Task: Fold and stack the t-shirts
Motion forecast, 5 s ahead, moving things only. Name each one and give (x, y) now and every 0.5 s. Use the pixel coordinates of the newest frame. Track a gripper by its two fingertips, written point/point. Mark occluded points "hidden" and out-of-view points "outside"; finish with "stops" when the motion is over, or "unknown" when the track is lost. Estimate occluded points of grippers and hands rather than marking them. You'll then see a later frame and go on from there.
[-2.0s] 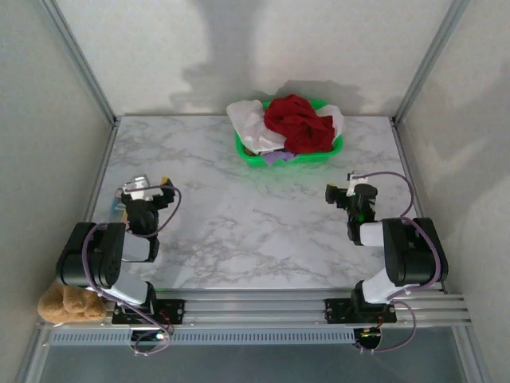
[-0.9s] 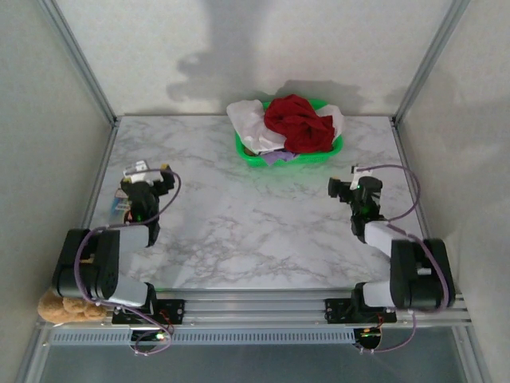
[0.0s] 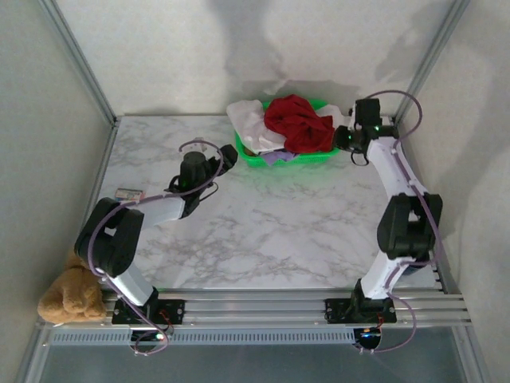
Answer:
red t-shirt: (299, 124) (299, 124) (304, 124) (331, 144) (339, 150) (347, 155) (353, 158) (354, 158) (356, 158) (357, 157) (357, 154)
green plastic basket: (289, 133) (289, 133) (296, 132) (328, 150) (336, 153) (345, 156) (352, 158) (356, 157) (360, 157) stops
white t-shirt: (281, 126) (281, 126) (290, 124) (333, 140) (343, 145) (353, 150) (359, 153) (361, 154) stops
robot's left gripper: (214, 160)/(232, 149) (242, 160)/(258, 149) (254, 151)/(269, 140) (280, 138)/(295, 127) (311, 149)/(326, 141) (290, 141)/(306, 133) (294, 143)/(309, 134) (307, 143)/(321, 134) (320, 140)/(332, 130) (294, 128)/(314, 122) (254, 155)/(275, 148)
robot's right gripper: (337, 141)/(347, 143) (328, 142)/(331, 143) (326, 152)/(328, 152) (332, 180)/(336, 182) (336, 173)/(348, 178) (332, 182)/(356, 193) (314, 159)/(332, 173) (343, 156)/(363, 173) (350, 159)/(371, 176) (368, 154)/(387, 167) (356, 156)/(370, 162)

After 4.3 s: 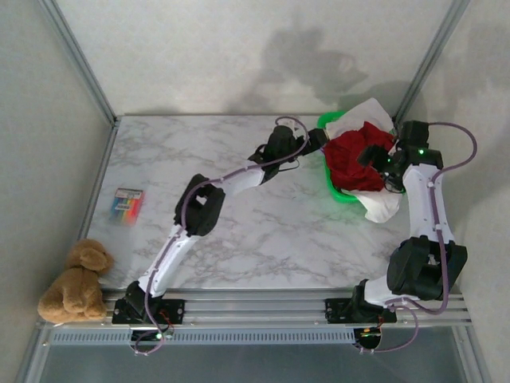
red t-shirt: (357, 158) (357, 155) (356, 151) (356, 148) (322, 170) (287, 191) (283, 194) (283, 194) (270, 191) (258, 197) (255, 200)
robot's left gripper: (309, 143)/(326, 135) (266, 138)/(286, 131) (248, 162)/(269, 154) (226, 167)/(247, 157) (180, 176)/(200, 162) (189, 201)/(212, 192) (227, 214)/(239, 213) (233, 215)/(233, 215) (181, 197)/(181, 197) (142, 203)/(142, 203) (148, 197)/(148, 197)
robot's right gripper: (363, 162)/(386, 178) (355, 153)/(372, 162) (364, 155)/(364, 155) (356, 113)/(356, 113) (296, 126)/(297, 126) (278, 166)/(298, 169) (307, 177)/(327, 183) (304, 188)/(323, 194) (292, 195)/(311, 200) (291, 192)/(310, 196) (286, 208)/(301, 210)

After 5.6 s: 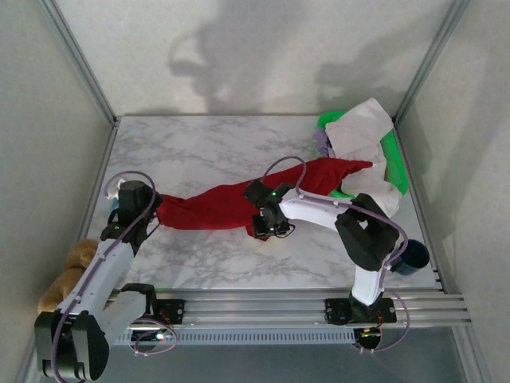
red t-shirt: (255, 200) (255, 199) (254, 171) (250, 172) (245, 182) (241, 191) (237, 199) (237, 199) (237, 199) (237, 198) (236, 193)
robot's left gripper: (150, 192)/(150, 192) (150, 191)/(150, 191) (136, 116)/(136, 116) (128, 108)/(128, 108) (144, 144)/(144, 144) (171, 140)/(184, 131) (250, 212)/(266, 213) (271, 241)/(286, 245) (269, 250)/(279, 252) (273, 245)/(273, 245) (235, 206)/(235, 206)
robot's right gripper: (260, 235)/(273, 233) (265, 231)/(265, 231) (318, 124)/(319, 124) (348, 133)/(349, 133) (275, 210)/(275, 210) (280, 190)/(297, 194) (321, 168)/(338, 176) (333, 170)/(349, 179) (332, 171)/(347, 180) stops

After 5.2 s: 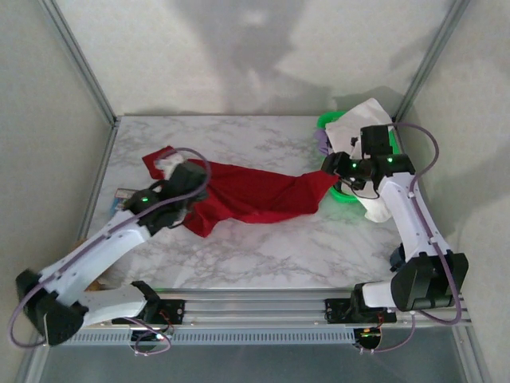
red t-shirt: (235, 191) (210, 189) (204, 191) (204, 191) (203, 191) (204, 180) (210, 161) (213, 164) (211, 186) (211, 184) (211, 177)
robot's left gripper: (194, 183)/(194, 183) (113, 178)/(113, 178) (131, 189)/(131, 189) (133, 190)/(133, 190) (134, 191)/(134, 191) (115, 148)/(115, 148) (73, 83)/(73, 83) (29, 56)/(29, 56) (12, 78)/(12, 78) (39, 55)/(39, 55) (42, 45)/(42, 45)
robot's right gripper: (325, 169)/(339, 178) (298, 183)/(312, 189) (286, 218)/(296, 219) (280, 231)/(289, 230) (284, 230)/(284, 230) (295, 164)/(295, 164) (338, 126)/(339, 126) (383, 118)/(383, 118) (414, 136)/(415, 136) (381, 122)/(382, 122) (365, 112)/(366, 112)

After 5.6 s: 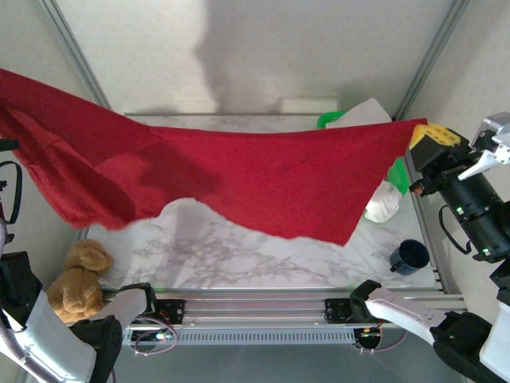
red t-shirt: (211, 168) (205, 197) (219, 201) (234, 199) stops
robot's left gripper: outside (43, 43)/(43, 43) (145, 105)/(145, 105) (156, 100)/(171, 92) (146, 115)/(164, 104) (165, 198)/(186, 190) (158, 219)/(178, 208) (151, 234)/(170, 222) (150, 248)/(166, 238) (160, 262)/(172, 252) (161, 271)/(172, 263)
robot's right gripper: (416, 124)/(417, 124) (364, 116)/(364, 116) (320, 136)/(320, 136) (300, 106)/(323, 108) (316, 143)/(342, 147) (334, 226)/(352, 234) (338, 232)/(350, 240) (339, 240)/(345, 245) (342, 243)/(343, 243) (340, 238)/(341, 238) (338, 235)/(338, 235)

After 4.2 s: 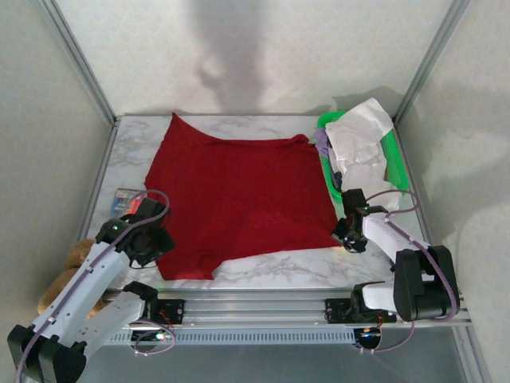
red t-shirt: (234, 199) (234, 199) (234, 199) (234, 199) (235, 200) (236, 202) (236, 192) (234, 183) (232, 179) (232, 185) (233, 195)
robot's left gripper: (152, 254)/(166, 244) (160, 267)/(172, 258) (162, 278)/(172, 271) (172, 273)/(172, 273) (171, 236)/(171, 236) (159, 241)/(159, 241) (154, 206)/(154, 206) (154, 188)/(154, 188) (156, 183)/(156, 183) (138, 183)/(138, 183) (144, 225)/(144, 225)
robot's right gripper: (342, 243)/(343, 243) (339, 235)/(340, 235) (337, 234)/(337, 234) (337, 233)/(337, 233) (342, 236)/(342, 236) (346, 251)/(347, 251) (339, 223)/(339, 223) (335, 205)/(335, 205) (334, 201)/(335, 202) (335, 239)/(335, 239) (342, 259)/(343, 259)

